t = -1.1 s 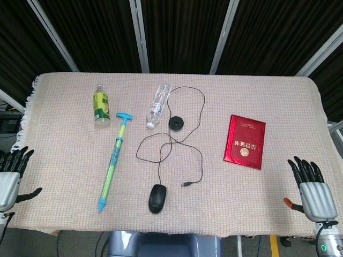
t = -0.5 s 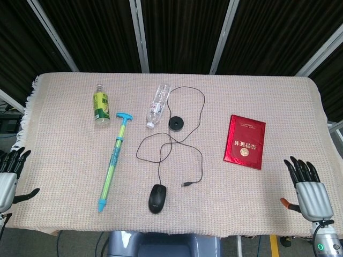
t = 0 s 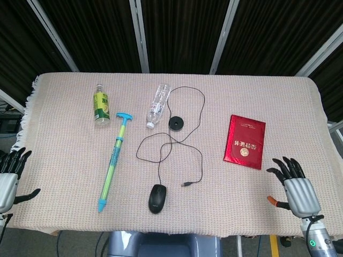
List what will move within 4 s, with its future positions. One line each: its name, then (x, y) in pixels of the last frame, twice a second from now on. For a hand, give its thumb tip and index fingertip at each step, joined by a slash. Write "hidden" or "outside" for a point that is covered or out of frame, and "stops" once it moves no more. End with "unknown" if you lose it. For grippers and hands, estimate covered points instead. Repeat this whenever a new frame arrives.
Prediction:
black USB plug of mouse cable: (186, 184) (186, 184) (186, 184) (186, 184) (186, 184) (186, 185) (186, 187) (189, 172) (204, 157)
right robot hand: (268, 197)/(267, 170) (232, 189)/(230, 172) (202, 186)/(201, 176) (193, 190)/(191, 182) (187, 188)/(185, 181) (186, 188)/(185, 181) (185, 189)/(186, 185) (188, 174)/(189, 170) (204, 159)/(206, 157)

